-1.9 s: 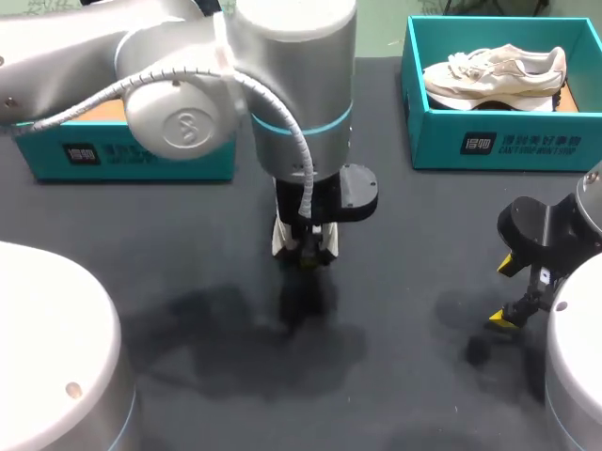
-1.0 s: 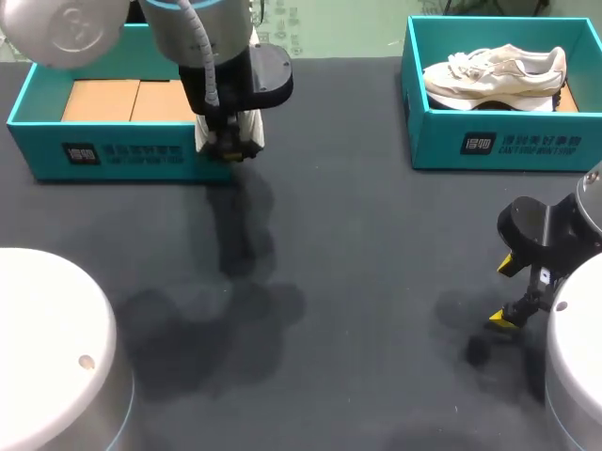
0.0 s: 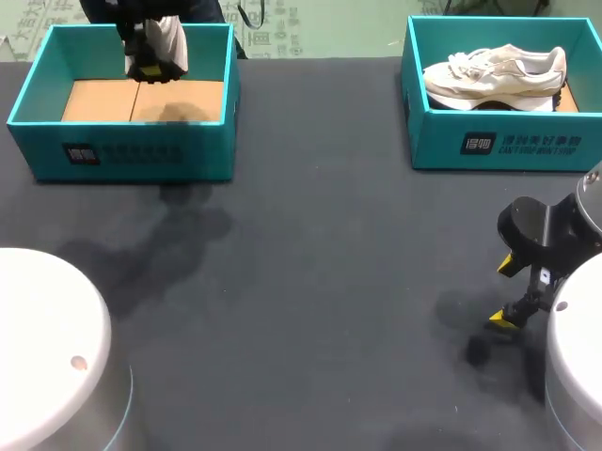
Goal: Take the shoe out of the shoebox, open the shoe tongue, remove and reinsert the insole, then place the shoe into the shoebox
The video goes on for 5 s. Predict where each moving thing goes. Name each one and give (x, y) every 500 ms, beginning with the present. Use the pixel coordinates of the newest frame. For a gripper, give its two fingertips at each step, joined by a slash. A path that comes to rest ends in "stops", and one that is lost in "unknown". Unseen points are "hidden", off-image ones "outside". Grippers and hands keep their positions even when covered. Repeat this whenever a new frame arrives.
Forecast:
white sneaker with black logo: (159, 23) (138, 17) (118, 11) (97, 8) (76, 8) (63, 9) (63, 9) (70, 12) (81, 22) (94, 48) (106, 74)
robot's left gripper: (155, 62)/(155, 69) (147, 55)/(147, 63) (100, 33)/(100, 40) (99, 26)/(99, 33) (58, 30)/(57, 36) (38, 28)/(33, 34) (24, 28)/(17, 34) (9, 24)/outside (14, 33)/(4, 34) (17, 48)/(8, 49) (28, 81)/(18, 80)

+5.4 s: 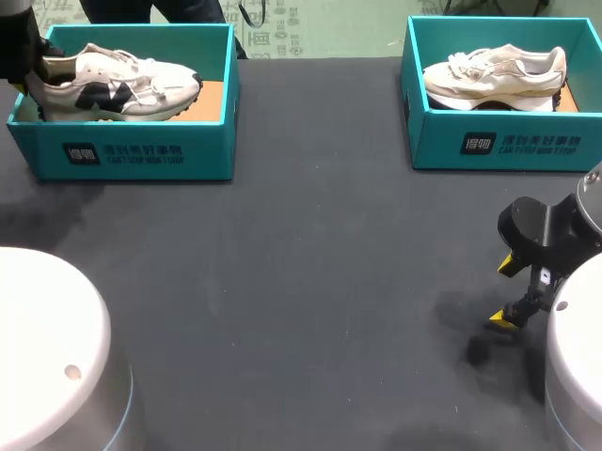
white sneaker with black logo: (115, 89) (124, 100) (130, 108) (134, 111) (137, 113) stops
robot's left gripper: (37, 89)/(27, 89) (48, 100)/(39, 99) (54, 111)/(45, 110) (60, 117)/(51, 116) (64, 120)/(56, 119) (68, 123)/(60, 122) (75, 122)/(60, 120) (85, 119)/(51, 116) (87, 90)/(41, 89) (76, 70)/(27, 70) (60, 51)/(11, 52)

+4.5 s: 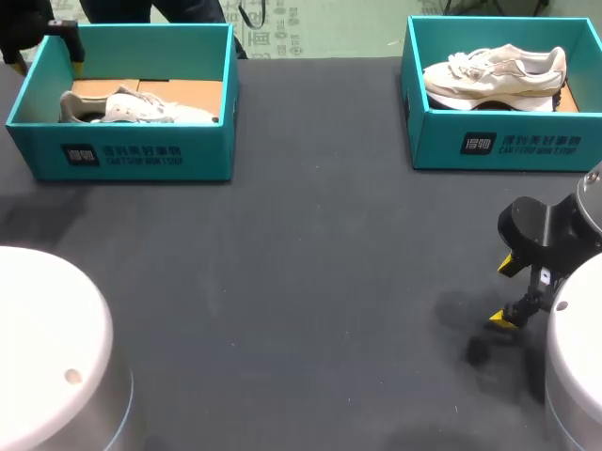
robot's left gripper: (76, 70)/(27, 70) (60, 51)/(11, 52) stops
robot's right gripper: (497, 321)/(504, 276) (497, 321)/(504, 276) (505, 294)/(519, 253) (528, 187)/(553, 159) (534, 160)/(562, 134) (571, 67)/outside (566, 52)/outside (543, 35)/(587, 20) (534, 35)/(579, 20) (530, 40)/(577, 29) (532, 46)/(578, 37)

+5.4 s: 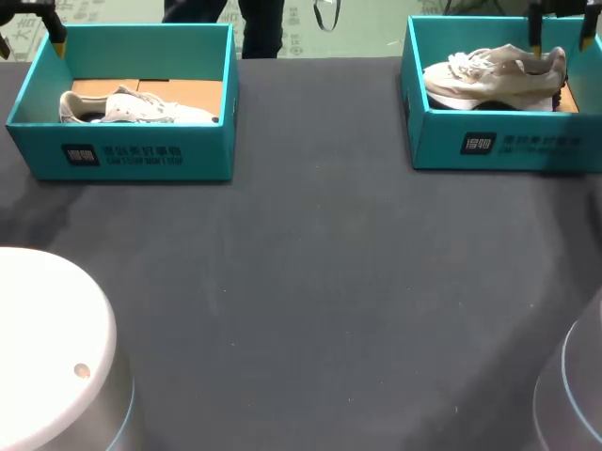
white and beige sneaker: (496, 80) (496, 80) (496, 80) (496, 80) (492, 77) (494, 68) (507, 43) (517, 18) (494, 10) (464, 41) (437, 101)
robot's right gripper: (542, 53)/(582, 47) (547, 64)/(582, 60) (545, 72)/(578, 69) (546, 82)/(575, 81) (555, 83)/(565, 83) (558, 74)/(568, 74) (581, 42)/(592, 41) (599, 9)/outside outside (543, 42)/(556, 41) (525, 114)/(538, 113)

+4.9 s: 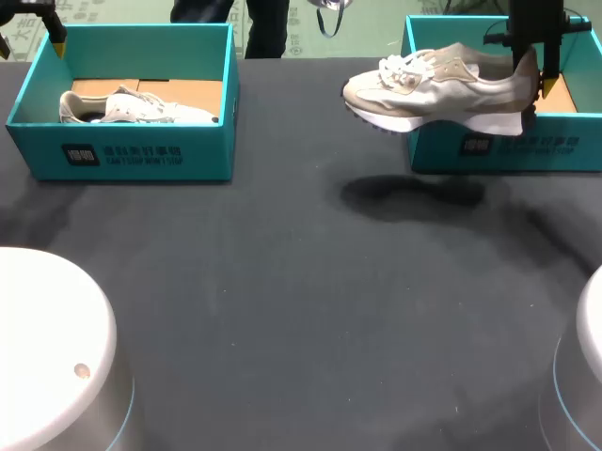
white and beige sneaker: (441, 92) (420, 135) (395, 173) (357, 215) (340, 244) (327, 260) (314, 274) (302, 285) (299, 286) stops
robot's right gripper: (529, 99)/(543, 97) (504, 155)/(518, 154) (496, 169)/(510, 168) (445, 222)/(458, 221) (439, 230)/(452, 229) (411, 257)/(423, 256) (401, 273)/(413, 272) (388, 283)/(400, 282) (382, 285)/(393, 285) (380, 287)/(394, 286) (356, 277)/(406, 274)

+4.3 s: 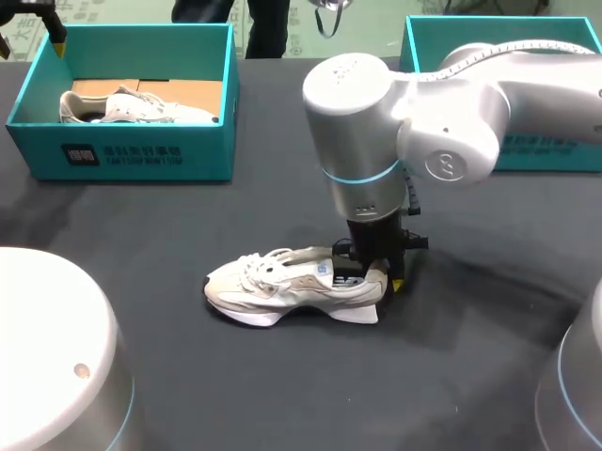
robot's right gripper: (382, 286)/(393, 286) (367, 285)/(404, 283) (355, 254)/(408, 248) (383, 242)/(431, 225) (423, 246)/(459, 221) (436, 258)/(451, 230) (442, 271)/(451, 236) (451, 288)/(455, 248) (448, 290)/(450, 250) (441, 297)/(440, 256) (409, 302)/(412, 260)

